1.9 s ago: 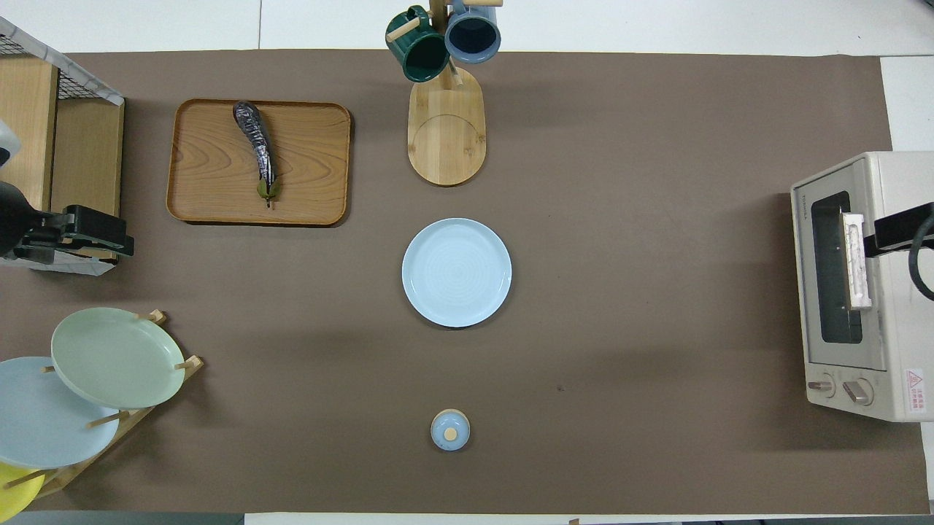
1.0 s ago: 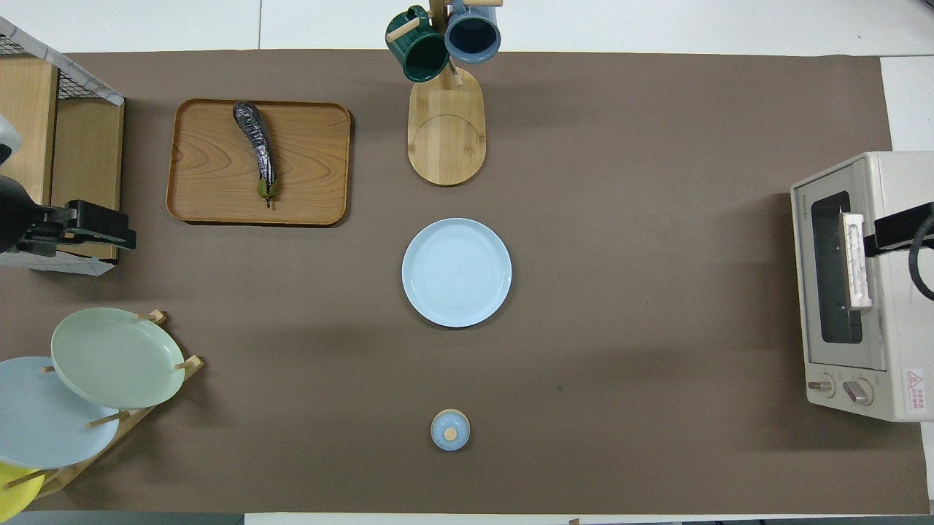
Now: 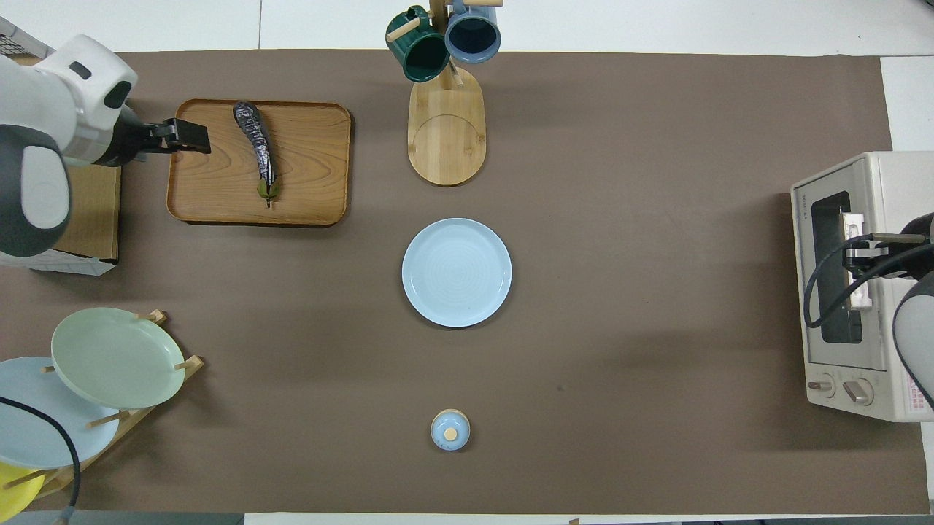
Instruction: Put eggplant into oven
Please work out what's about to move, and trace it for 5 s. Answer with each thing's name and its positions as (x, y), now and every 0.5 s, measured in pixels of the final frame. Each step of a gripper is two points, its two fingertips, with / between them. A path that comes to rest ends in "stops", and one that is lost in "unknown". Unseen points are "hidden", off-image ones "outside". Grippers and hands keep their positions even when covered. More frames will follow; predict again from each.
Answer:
purple eggplant: (258, 150) (258, 150) (258, 150) (258, 150) (258, 150) (257, 148) (273, 158) (352, 211) (443, 269) (460, 276) (461, 273)
oven door with glass window: (839, 265) (839, 265) (837, 265) (821, 265) (790, 267) (766, 271) (758, 273) stops
robot's left gripper: (202, 143)/(142, 151) (285, 156)/(236, 165) (287, 159)/(240, 169) (282, 145)/(236, 158) (277, 144)/(234, 154) (266, 147)/(253, 151) (258, 147)/(243, 151) (370, 214)/(354, 217) (472, 281)/(456, 283) (473, 279)/(458, 281) (449, 245)/(401, 253)
robot's right gripper: (860, 270)/(859, 270) (857, 263)/(856, 263) (857, 268)/(856, 268) (840, 268)/(839, 268) (756, 270)/(756, 270) (713, 265)/(713, 266) (699, 264)/(698, 264) (666, 259)/(665, 259) (683, 253)/(654, 253) stops

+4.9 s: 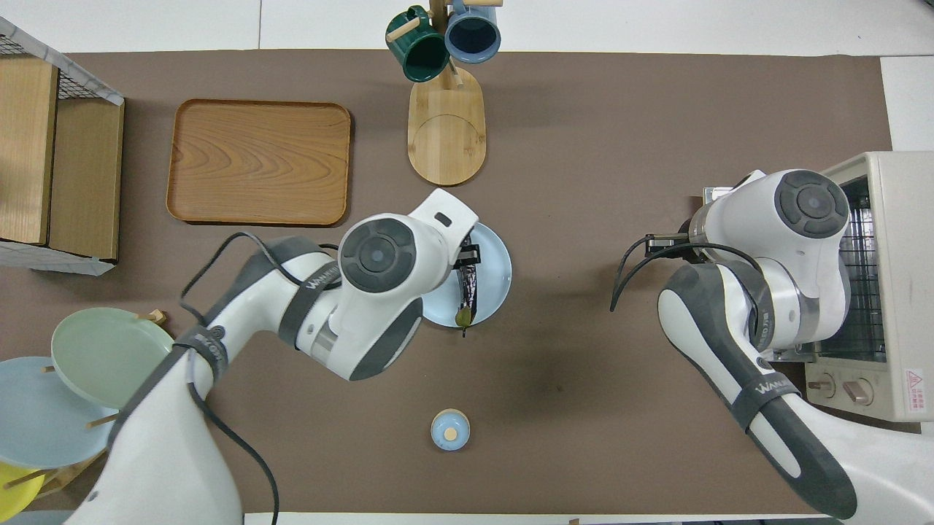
purple eggplant: (461, 273) (461, 273) (461, 273) (461, 273) (464, 267) (501, 254) hidden hidden hidden hidden hidden
light blue plate: (457, 271) (457, 271) (457, 271) (457, 271) (459, 268) (494, 258) hidden hidden (829, 267) hidden hidden
robot's left gripper: (464, 256)/(422, 262) (302, 198)/(239, 206) (181, 210)/(113, 212) (161, 216)/(89, 218) (143, 233)/(67, 234) (147, 239)/(72, 241) (142, 236)/(65, 238) (140, 236)/(63, 238) stops
robot's right gripper: (682, 253)/(653, 253) (583, 232)/(550, 233) (428, 254)/(382, 257) (419, 260)/(383, 265) (409, 270)/(404, 270) (431, 266)/(430, 266) (552, 238)/(551, 238) (687, 274)/(685, 274) (759, 278)/(758, 278) (788, 274)/(787, 274) (797, 267)/(762, 275)

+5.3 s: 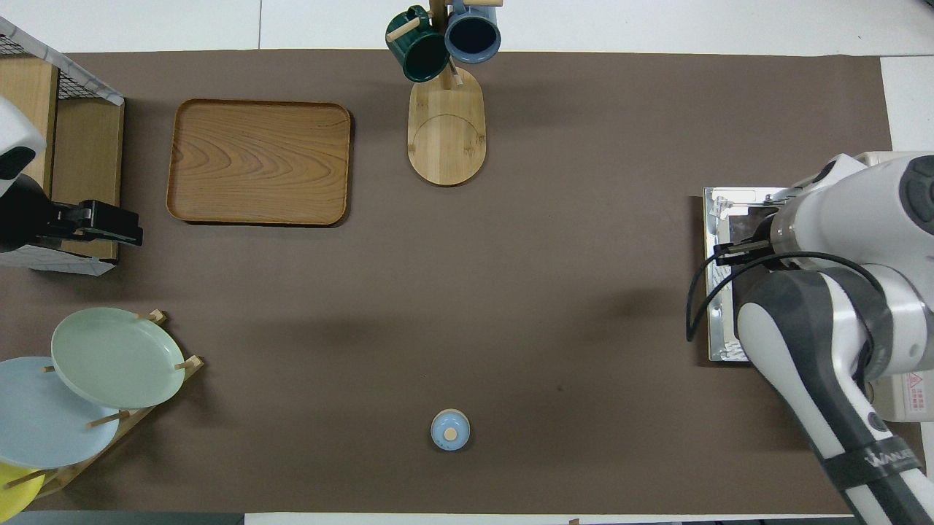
light blue plate: hidden hidden (838, 267) (838, 267) hidden (880, 268) stops
oven door with glass window: (756, 274) (756, 274) (756, 274) (756, 274) hidden (839, 265) stops
robot's right gripper: (744, 256)/(729, 258) (667, 271)/(667, 271) (695, 275)/(695, 275) (701, 274)/(701, 274) (791, 263)/(791, 263) (870, 262)/(869, 263) outside/(889, 254) outside/(864, 250) outside/(876, 249) stops

